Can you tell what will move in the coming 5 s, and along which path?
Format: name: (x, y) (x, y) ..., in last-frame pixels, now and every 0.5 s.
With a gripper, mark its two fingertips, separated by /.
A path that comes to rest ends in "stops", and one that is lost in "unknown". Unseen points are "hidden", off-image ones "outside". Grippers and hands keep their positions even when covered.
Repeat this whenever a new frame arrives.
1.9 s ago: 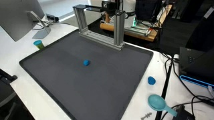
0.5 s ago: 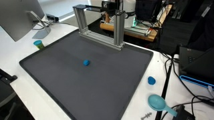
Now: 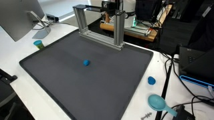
gripper: outside outside outside outside (102, 2)/(111, 5) (102, 5)/(110, 7) (102, 5)/(110, 7) (103, 6)/(110, 7) (103, 5)/(111, 7) (104, 5)/(110, 6) (104, 4)/(111, 5)

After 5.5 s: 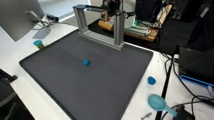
wooden roller with black grip block: (107, 15) (107, 16) (107, 17) (105, 17) (97, 18) (84, 28) (85, 34) (84, 45) (84, 48) stops
gripper: (105, 3)/(112, 5) (104, 4)/(109, 5) (103, 5)/(109, 7) (103, 5)/(107, 6) (94, 1)/(99, 2) (80, 10)/(84, 12) (80, 19)/(84, 22) (80, 31)/(83, 34) (80, 35)/(84, 38) (80, 35)/(83, 38) (81, 37)/(85, 40)

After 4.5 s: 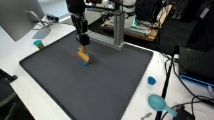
wooden roller with black grip block: (84, 49) (85, 50) (86, 50) (86, 50) (84, 51) (83, 53) (84, 53) (85, 52) (85, 53) (86, 53) (88, 52)
gripper: (80, 36)/(83, 38) (81, 37)/(85, 40) (82, 38)/(86, 41) (83, 38)/(86, 41) (81, 38)/(85, 41) (80, 40)/(83, 43) stops

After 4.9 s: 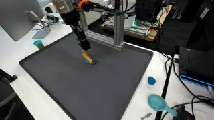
wooden roller with black grip block: (87, 52) (94, 50) (91, 49) (88, 48) (85, 47) (84, 52) (85, 53) (86, 52) (86, 52) (86, 53) (85, 54)
blue play dough: (88, 61) (91, 56) (90, 57) (89, 59) (88, 61) stops
gripper: (81, 40)/(84, 44) (87, 41)/(90, 44) (86, 41)/(89, 44) (83, 39)/(87, 41) (78, 35)/(82, 37) (77, 42)/(80, 45) (79, 41)/(82, 44) (79, 41)/(83, 44) (79, 41)/(82, 44) (79, 42)/(81, 45) (78, 42)/(79, 46)

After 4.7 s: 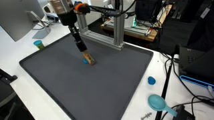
wooden roller with black grip block: (86, 53) (84, 54) (83, 55) (82, 55) (75, 56) (70, 57) (74, 57) (79, 56) (78, 51) (73, 43) (73, 36)
blue play dough: (87, 61) (87, 61) (86, 61) (86, 61) (78, 61) (71, 61) (76, 61) (79, 65) (80, 68) stops
gripper: (79, 42)/(81, 46) (78, 42)/(78, 46) (77, 42)/(77, 47) (77, 42)/(76, 47) (74, 42)/(73, 47) (67, 44)/(65, 49) (73, 43)/(74, 47) (74, 43)/(76, 47) (76, 41)/(79, 44) (72, 34)/(73, 37) (72, 19)/(70, 23)

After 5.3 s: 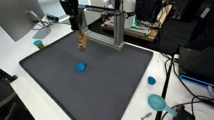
wooden roller with black grip block: (80, 34) (81, 37) (78, 44) (74, 51) (72, 55) (77, 57) (78, 60) (78, 60) (77, 60) (76, 59) (76, 58)
gripper: (77, 17)/(74, 22) (76, 19)/(74, 24) (78, 25)/(73, 30) (74, 36)/(65, 40) (72, 43)/(63, 46) (77, 45)/(69, 49) (78, 48)/(70, 52) (78, 49)/(70, 54) (77, 50)/(70, 53) (77, 50)/(69, 53) (77, 49)/(69, 51)

